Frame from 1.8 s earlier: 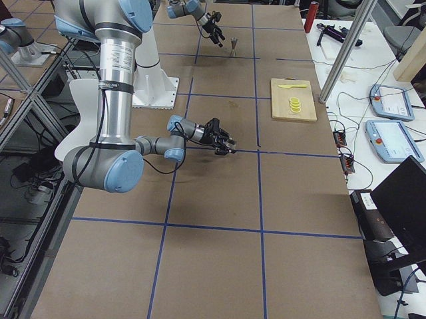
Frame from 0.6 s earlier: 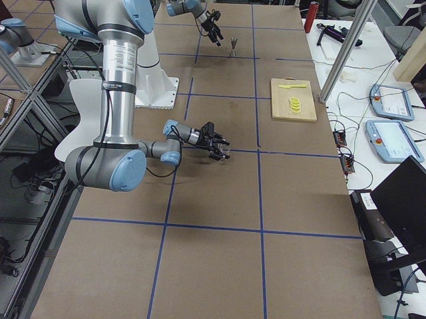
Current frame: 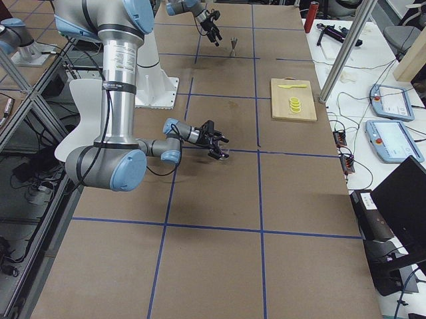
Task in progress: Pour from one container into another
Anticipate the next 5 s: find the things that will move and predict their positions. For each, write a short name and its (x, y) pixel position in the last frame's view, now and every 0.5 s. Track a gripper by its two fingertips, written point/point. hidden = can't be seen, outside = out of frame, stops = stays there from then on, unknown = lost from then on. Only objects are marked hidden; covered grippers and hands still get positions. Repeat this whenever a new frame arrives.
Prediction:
robot's left gripper: (220, 43)/(217, 49) (219, 44)/(216, 49) (219, 44)/(216, 50) (216, 45)/(213, 50) (208, 42)/(204, 47) (201, 37)/(198, 42) (206, 30)/(202, 36) (227, 20)/(222, 28) (245, 9)/(239, 15) (251, 1)/(247, 7) (244, 0)/(241, 7)
robot's right gripper: (229, 143)/(229, 157) (228, 145)/(228, 159) (222, 143)/(222, 157) (211, 146)/(211, 161) (193, 139)/(194, 155) (190, 127)/(188, 143) (207, 128)/(207, 143) (225, 132)/(229, 147) (236, 151)/(243, 170) (238, 172)/(245, 193) (251, 196)/(257, 218)

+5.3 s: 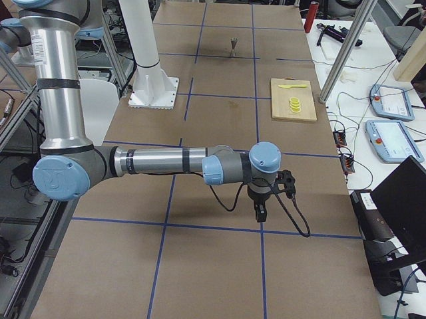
robot's right gripper: (255, 195)/(259, 218) (256, 190)/(260, 213) (256, 188)/(259, 211) (257, 185)/(258, 208) (249, 195)/(249, 218) (250, 199)/(250, 223) stops

